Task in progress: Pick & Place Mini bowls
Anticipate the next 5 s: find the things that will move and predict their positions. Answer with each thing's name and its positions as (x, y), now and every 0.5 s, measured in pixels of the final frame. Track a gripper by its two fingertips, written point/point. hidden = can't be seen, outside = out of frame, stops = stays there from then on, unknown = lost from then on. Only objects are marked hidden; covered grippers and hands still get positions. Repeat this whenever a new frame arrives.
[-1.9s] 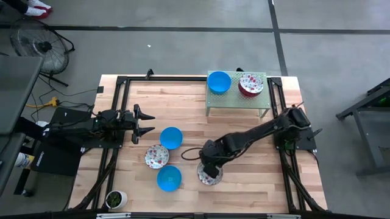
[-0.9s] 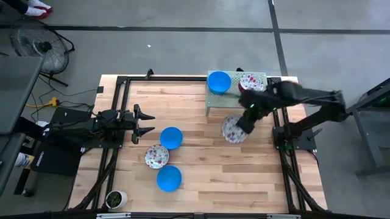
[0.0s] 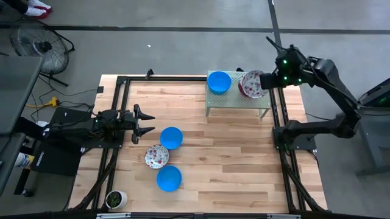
floral patterned bowl: (255, 84) (255, 79) (253, 76) (250, 80) (249, 82) stops
robot's right gripper: (267, 83)/(267, 83) (267, 79)/(267, 79) (264, 76)/(264, 76) (260, 79)/(260, 79) (258, 82)/(258, 82) (261, 84)/(261, 84) (262, 84)/(262, 84) (259, 81)/(262, 82) (265, 78)/(268, 79) (272, 98)/(275, 97) (284, 111)/(287, 109)

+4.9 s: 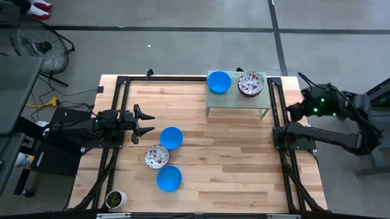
robot's left gripper: (155, 119)/(155, 128) (155, 118)/(155, 128) (155, 118)/(155, 128) (155, 118)/(155, 128) (155, 118)/(155, 128) (155, 118)/(155, 128) (155, 118)/(155, 128) (154, 114)/(155, 123) (160, 115)/(161, 124) (167, 124)/(168, 132) (169, 126)/(171, 134)
robot's right gripper: (285, 108)/(288, 107) (268, 119)/(269, 117) (259, 123)/(258, 120) (252, 127)/(251, 125) stops

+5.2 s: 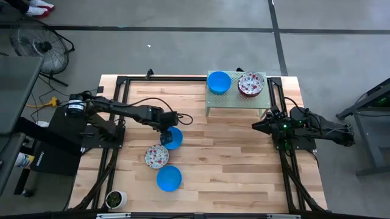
blue bowl: (171, 138) (172, 137) (172, 137) (176, 126) (186, 101) (203, 84) (213, 77) (216, 75) (217, 75) (218, 78) (218, 80)
robot's left gripper: (169, 125)/(171, 133) (167, 125)/(169, 132) (168, 129)/(168, 130) (174, 118)/(174, 119) (182, 91)/(182, 91) (198, 73)/(198, 73) (211, 68)/(211, 68) (211, 67)/(211, 67) (209, 69)/(209, 69) (211, 70)/(211, 71) (213, 68)/(216, 70)

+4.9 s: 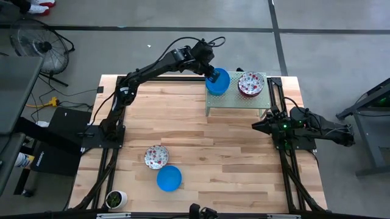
robot's left gripper: (212, 69)/(214, 71) (216, 63)/(218, 66) (219, 69)/(219, 69) (216, 68)/(216, 68) (214, 68)/(214, 68) (213, 69)/(213, 69) (205, 71)/(205, 71) (187, 90)/(187, 90) (191, 106)/(191, 106) (187, 125)/(187, 125) (172, 147)/(172, 147)

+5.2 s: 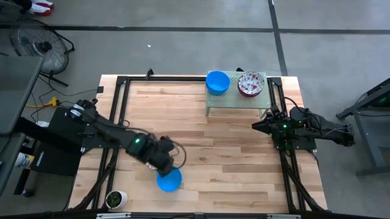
blue bowl: (169, 178) (169, 178) (169, 178) (169, 178) (169, 178) (169, 178) (169, 178) (170, 183) (185, 179) (200, 151) (207, 115)
robot's left gripper: (166, 155)/(166, 155) (160, 160)/(160, 160) (169, 171)/(169, 171) (164, 186)/(165, 187) (161, 181)/(166, 185) (156, 177)/(162, 181) (157, 178)/(162, 182) (160, 179)/(160, 180) (175, 176)/(175, 176) (198, 141)/(198, 141) (205, 92)/(205, 92)

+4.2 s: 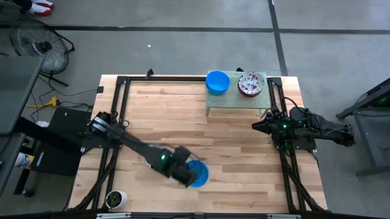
blue bowl: (196, 173) (203, 137) (210, 100) (215, 72) (217, 73) (217, 75) (217, 78) stops
robot's left gripper: (186, 166)/(186, 166) (204, 122)/(204, 122) (205, 80)/(205, 80) (207, 64)/(207, 64) (209, 67)/(209, 67) (208, 68)/(209, 68) (208, 68)/(210, 69) (210, 63)/(213, 66) (214, 61)/(215, 66) (216, 70)/(216, 70) (211, 67)/(211, 67)

